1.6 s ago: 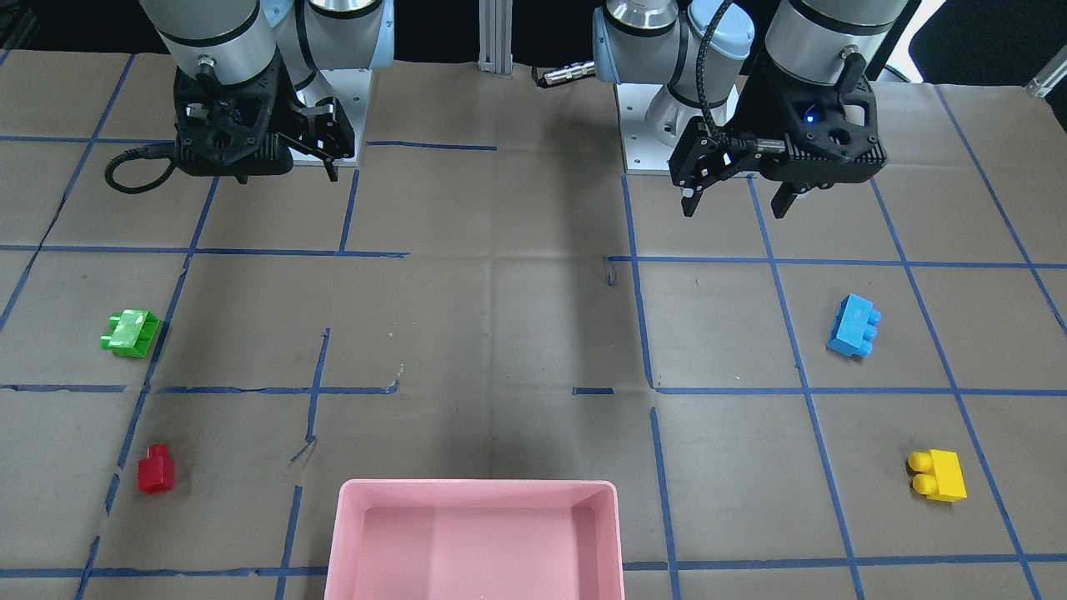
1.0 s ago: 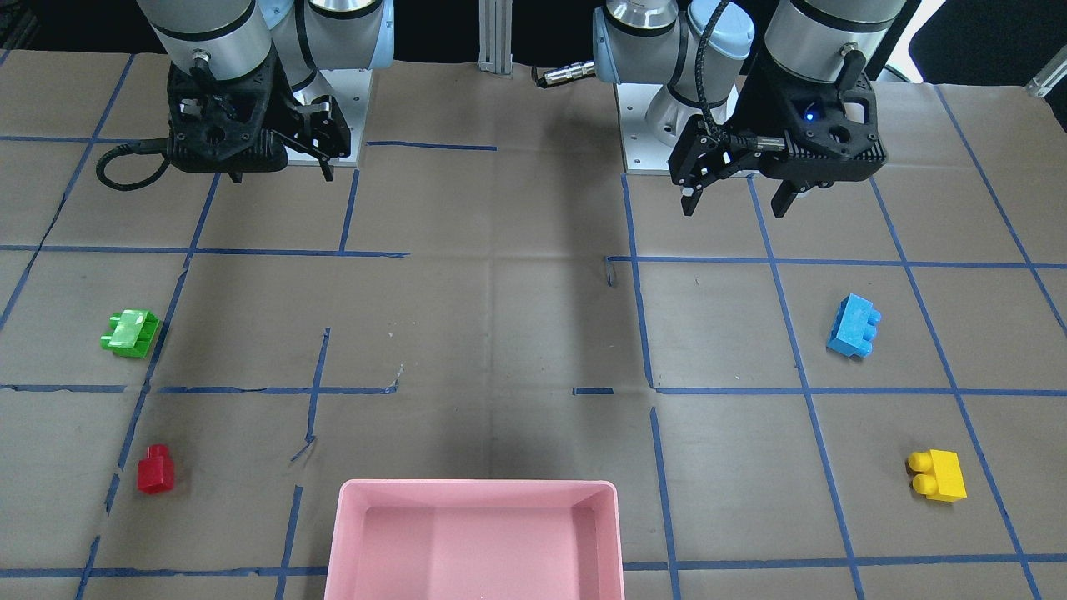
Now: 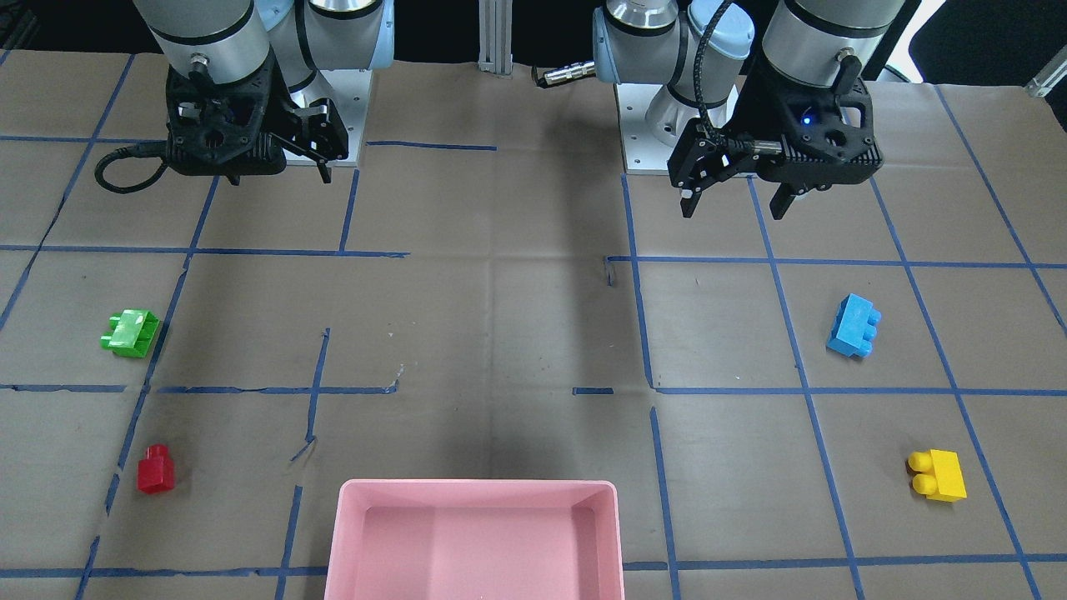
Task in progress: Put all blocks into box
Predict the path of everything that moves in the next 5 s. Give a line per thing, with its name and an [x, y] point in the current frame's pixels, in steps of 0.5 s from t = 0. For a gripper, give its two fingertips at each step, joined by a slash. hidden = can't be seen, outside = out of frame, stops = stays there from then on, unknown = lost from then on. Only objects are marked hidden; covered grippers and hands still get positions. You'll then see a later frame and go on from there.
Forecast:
robot's left gripper: [770, 217]/[688, 214] [828, 225]/[745, 212] [943, 232]/[862, 208] [1001, 221]/[932, 194] [970, 247]/[906, 223] [934, 283]/[873, 262] [914, 321]/[856, 299] [896, 349]/[838, 326] [878, 344]/[824, 319] stops
robot's right gripper: [325, 179]/[242, 180] [288, 183]/[204, 186] [177, 214]/[92, 223] [126, 259]/[48, 263] [148, 275]/[82, 277] [145, 295]/[83, 294] [128, 317]/[67, 311] [140, 322]/[82, 314] [156, 322]/[99, 314] [160, 326]/[104, 318] [160, 328]/[110, 322]

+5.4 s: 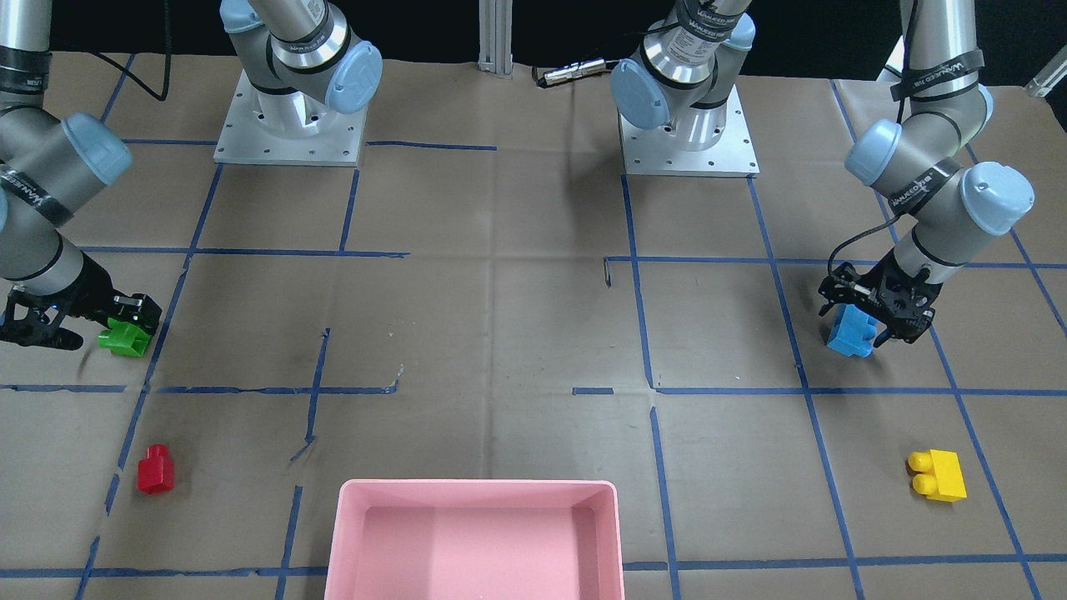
green block: [123, 337] [101, 317] [166, 366] [234, 417] [308, 458] [385, 488] [462, 519] [509, 537] stops
blue block: [854, 328] [850, 328] [875, 330] [900, 332] [904, 354] [888, 394] [873, 434] [823, 472] [724, 505] [624, 538] [554, 562]
robot's left gripper: [870, 342]/[822, 314] [866, 342]/[823, 315] [861, 338]/[830, 319] [895, 341]/[860, 322] [976, 347]/[933, 326] [1026, 353]/[972, 331] [948, 389]/[893, 377] [828, 492]/[770, 488] [660, 543]/[603, 545] [590, 568]/[539, 571] [604, 576]/[529, 581]
robot's right gripper: [156, 327]/[118, 322] [134, 311]/[95, 306] [86, 324]/[37, 320] [198, 380]/[144, 382] [425, 491]/[374, 496] [512, 517]/[452, 522] [504, 512]/[425, 519] [363, 421]/[276, 426] [217, 357]/[132, 361] [195, 418]/[123, 433] [203, 460]/[134, 482]

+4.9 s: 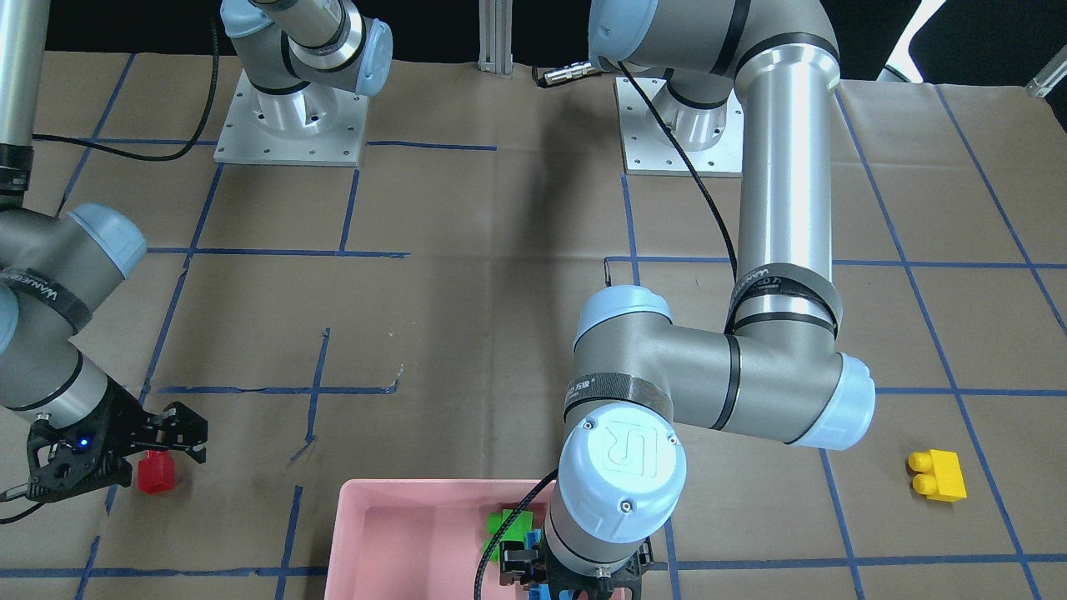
red block: [155, 470] [156, 470] [157, 470] [158, 470] [156, 467] [161, 443] [181, 423] [327, 491] [474, 559] [525, 581] [530, 580]
blue block: [552, 562] [559, 563] [566, 565] [573, 566] stops
yellow block: [937, 475] [937, 475] [937, 475] [937, 475] [937, 475] [937, 475] [937, 475] [937, 476] [937, 476] [900, 492] [846, 514]
robot's left gripper: [595, 575]/[532, 579] [643, 570]/[556, 575] [851, 550]/[759, 553] [1035, 528]/[950, 522] outside/[999, 481] [1002, 476]/[940, 471] [966, 474]/[907, 467] [961, 479]/[904, 470] [948, 479]/[906, 471] [970, 480]/[929, 474] [1024, 487]/[973, 479]
robot's right gripper: [203, 455]/[133, 477] [199, 462]/[130, 483] [189, 457]/[122, 477] [192, 455]/[137, 471] [174, 459]/[148, 467] [153, 442]/[126, 450] [206, 408]/[177, 413] [421, 472]/[394, 472] [525, 564]/[497, 562] [549, 559]/[479, 558] [463, 467]/[385, 474]

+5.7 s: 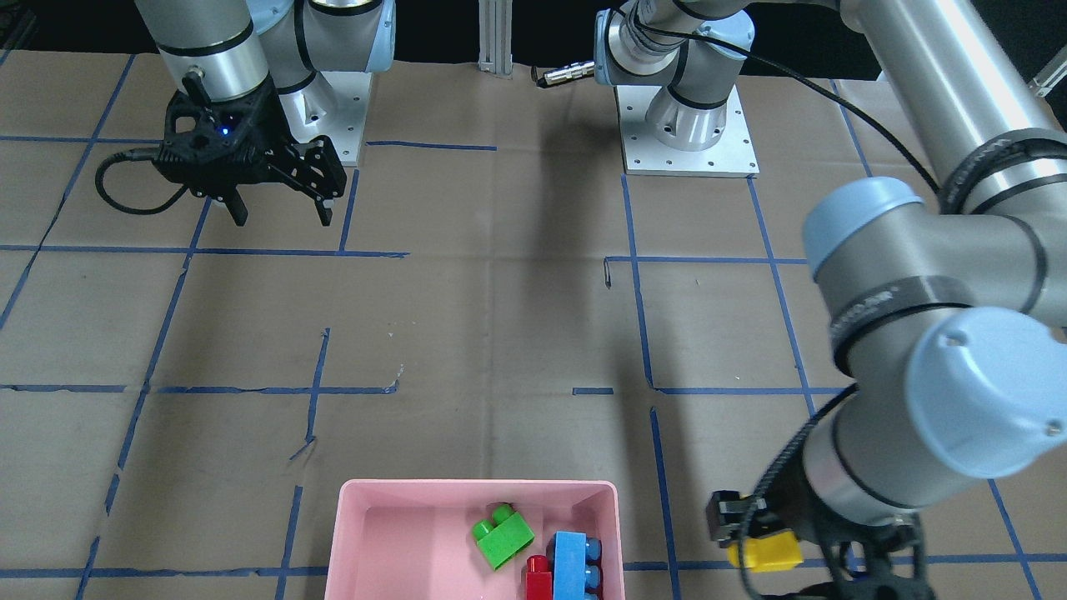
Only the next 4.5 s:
robot's left gripper: [777, 536]/[721, 538] [604, 553]/[550, 560] [566, 574]/[515, 580] [595, 578]/[512, 587] [693, 505]/[601, 506] [735, 346]/[647, 338] [748, 261]/[665, 247] [758, 242]/[675, 228] [764, 242]/[680, 228] [773, 243]/[689, 230]
robot's right gripper: [328, 227]/[251, 226] [316, 195]/[240, 190] [302, 168]/[221, 162] stops

